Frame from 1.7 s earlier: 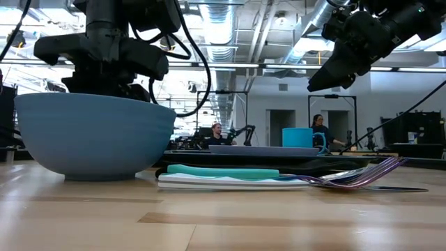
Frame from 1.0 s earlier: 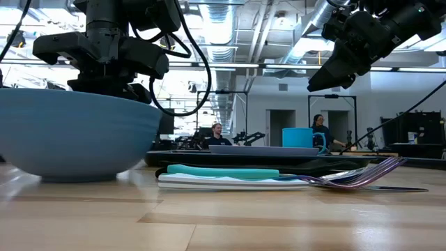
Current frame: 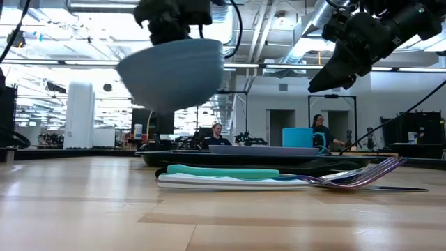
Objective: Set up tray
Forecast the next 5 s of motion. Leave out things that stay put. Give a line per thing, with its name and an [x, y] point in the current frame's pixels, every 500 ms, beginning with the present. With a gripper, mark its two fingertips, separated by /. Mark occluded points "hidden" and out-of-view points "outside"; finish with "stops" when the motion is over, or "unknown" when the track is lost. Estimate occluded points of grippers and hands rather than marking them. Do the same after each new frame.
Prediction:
light blue bowl: [173, 75] [208, 84] [244, 93] [260, 104] [263, 115] [263, 123] [264, 126] stops
robot's left gripper: [189, 80]/[189, 80] [221, 88]/[221, 88] [248, 88]/[248, 88] [260, 101]/[260, 101] [257, 113]/[257, 113] [256, 123]/[256, 123] stops
robot's right gripper: [310, 85]/[309, 90] [313, 90]/[312, 94] [319, 96]/[317, 100] [322, 100]/[320, 103] stops

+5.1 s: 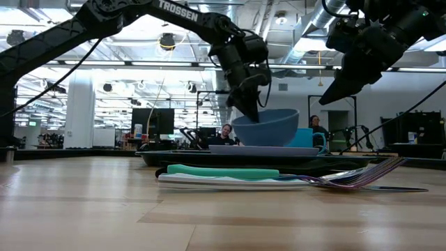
light blue bowl: [266, 129] [268, 130] [268, 131] [268, 132] [268, 132] [271, 135] [271, 137] stops
robot's left gripper: [259, 123]/[259, 123] [259, 123]/[260, 122] [259, 123]/[260, 122] [259, 123]/[260, 122] [260, 123]/[261, 122] [260, 122]/[262, 122] [255, 124]/[256, 124] [248, 124]/[249, 126] [225, 112]/[227, 113] [218, 43]/[219, 38] [191, 53]/[191, 46]

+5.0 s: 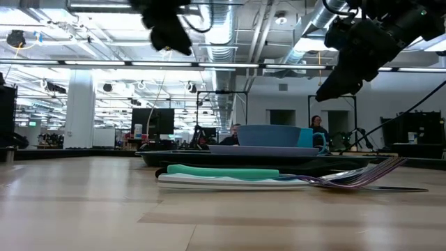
robot's left gripper: [191, 53]/[191, 46] [144, 84]/[137, 79] [156, 70]/[148, 65] [158, 67]/[147, 67] [158, 63]/[146, 68] [163, 56]/[152, 64] [170, 91]/[155, 103] [175, 141]/[160, 152] [169, 151]/[152, 161] [179, 150]/[162, 161] [181, 164]/[164, 175]
robot's right gripper: [317, 95]/[316, 99] [310, 86]/[309, 91] [316, 87]/[314, 93] [325, 83]/[320, 88] stops

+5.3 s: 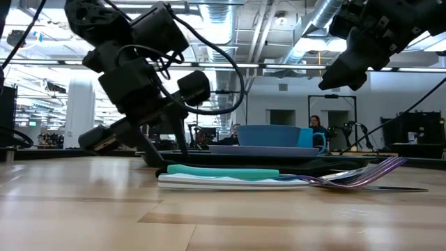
black folded napkin: [260, 169] [257, 169] [241, 164] [223, 142] [205, 119] [187, 97] [188, 118] [192, 114] [190, 129] [187, 143] [185, 148]
robot's left gripper: [186, 166]/[169, 176] [163, 184]/[162, 185] [170, 159]/[170, 159] [170, 91]/[170, 91] [182, 35]/[182, 35] [183, 58]/[183, 58] [184, 92]/[184, 92] [192, 83]/[192, 83] [190, 109]/[190, 109] [186, 134]/[186, 134] [184, 145]/[184, 145]

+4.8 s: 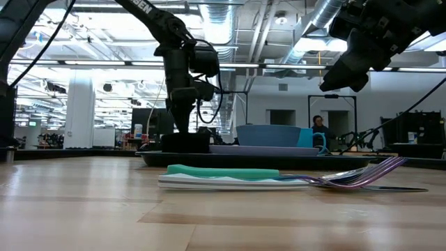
black folded napkin: [186, 146] [184, 150] [183, 152] stops
robot's left gripper: [186, 139]/[186, 139] [176, 153]/[176, 153] [182, 152]/[182, 152] [182, 152]/[182, 152] [182, 152]/[182, 152] [182, 153]/[182, 152] [179, 154]/[179, 152] [170, 137]/[170, 132] [200, 109]/[198, 99] [236, 86]/[232, 74] [252, 116]/[248, 100]

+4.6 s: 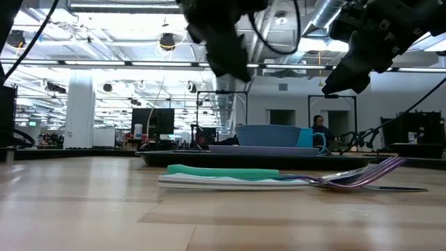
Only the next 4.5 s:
robot's left gripper: [249, 77]/[245, 64] [248, 130]/[244, 114] [239, 95]/[233, 81] [188, 1]/outside [140, 39]/[136, 29] [143, 40]/[139, 31] [143, 36]/[140, 26] [144, 36]/[139, 27] [149, 24]/[144, 16] [150, 20]/[145, 12]
robot's right gripper: [326, 84]/[323, 92] [330, 89]/[327, 96] [325, 81]/[322, 89] [300, 46]/[294, 57] [281, 71]/[276, 82] [314, 109]/[305, 124] [300, 139]/[294, 147] [279, 135]/[278, 142] [283, 138]/[283, 144] [283, 142]/[284, 147]

